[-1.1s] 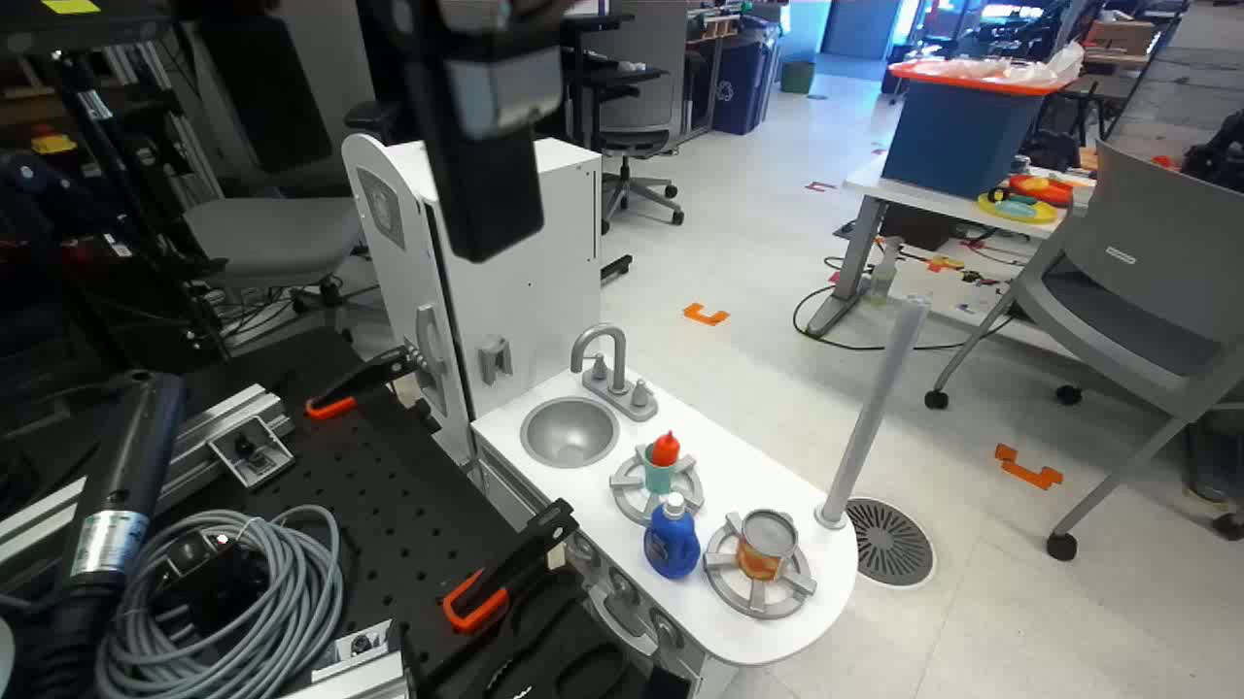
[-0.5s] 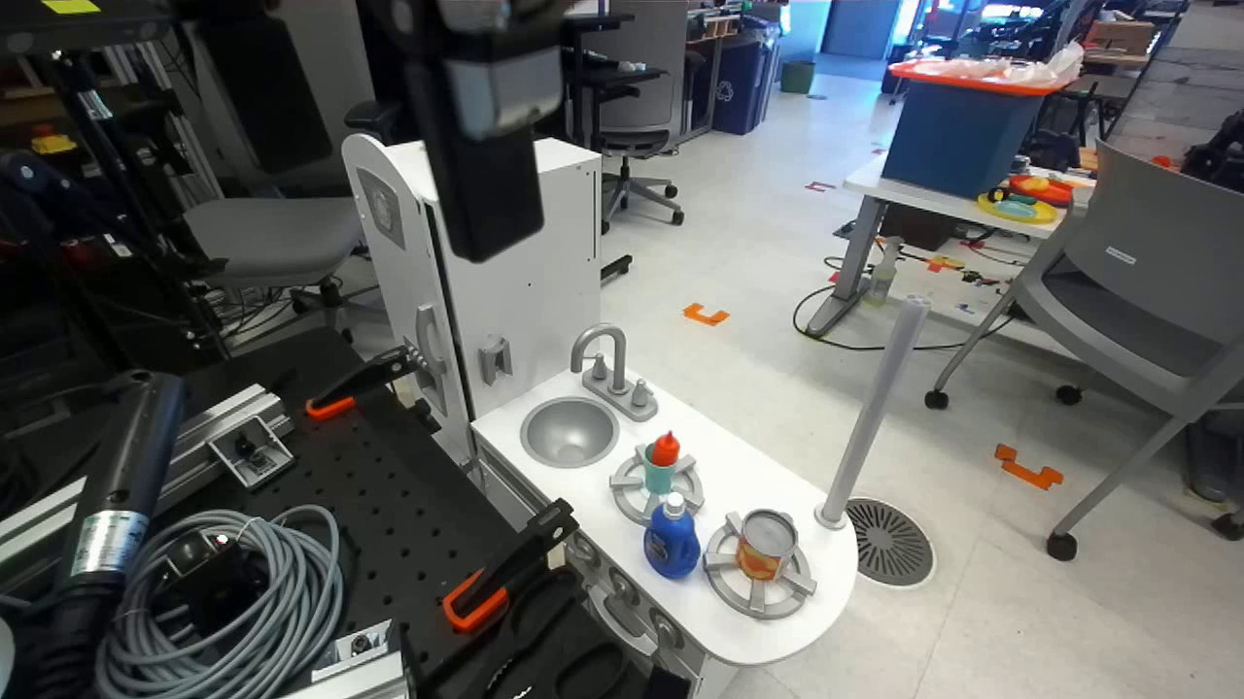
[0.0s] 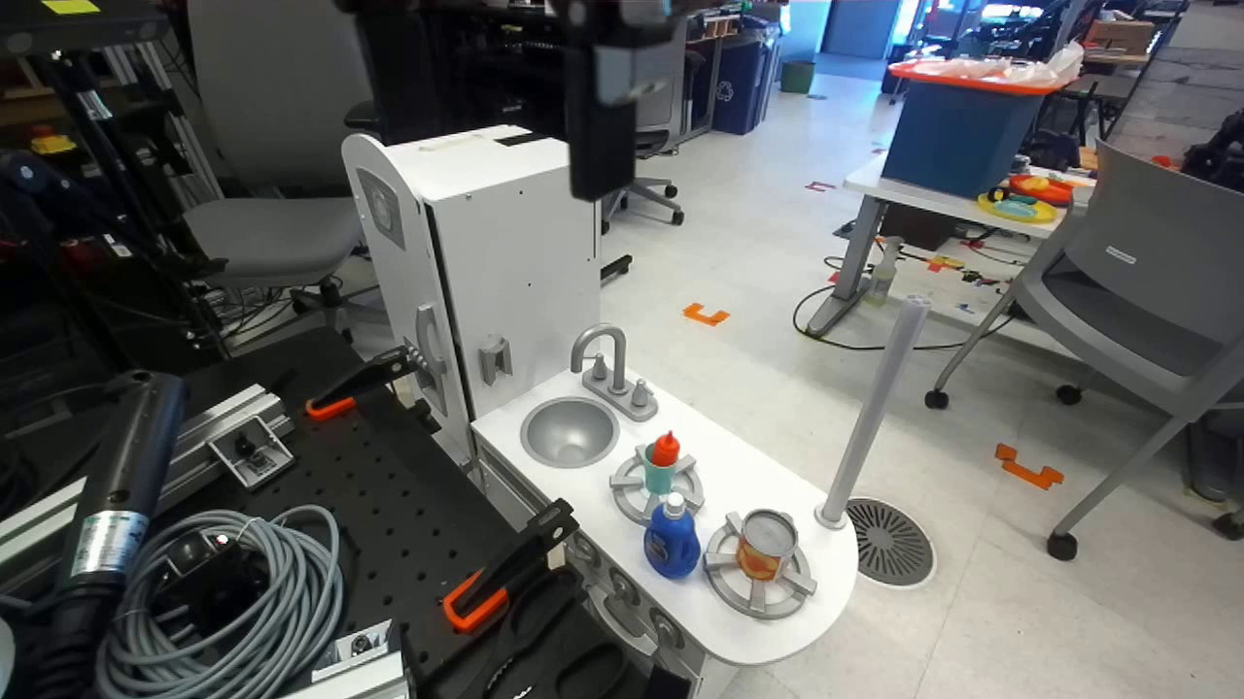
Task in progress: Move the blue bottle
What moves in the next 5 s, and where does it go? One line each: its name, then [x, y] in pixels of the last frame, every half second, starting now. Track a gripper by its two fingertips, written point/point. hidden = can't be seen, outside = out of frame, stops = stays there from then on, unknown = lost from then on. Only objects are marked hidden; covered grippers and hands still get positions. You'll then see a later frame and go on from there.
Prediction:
blue bottle with white cap: [671, 540] [671, 540] [671, 540] [671, 540] [671, 540] [672, 540] [676, 536] [701, 502] [737, 452] [755, 439] [737, 445]
gripper: [601, 191]/[425, 138] [743, 262]/[617, 215] [717, 412]/[633, 368] [725, 479]/[651, 446] [711, 513]/[640, 487] [703, 511]/[648, 493] [691, 509]/[668, 501] [709, 461]/[690, 456] [747, 419]/[727, 414] [765, 410]/[746, 406] [746, 417]/[729, 413]

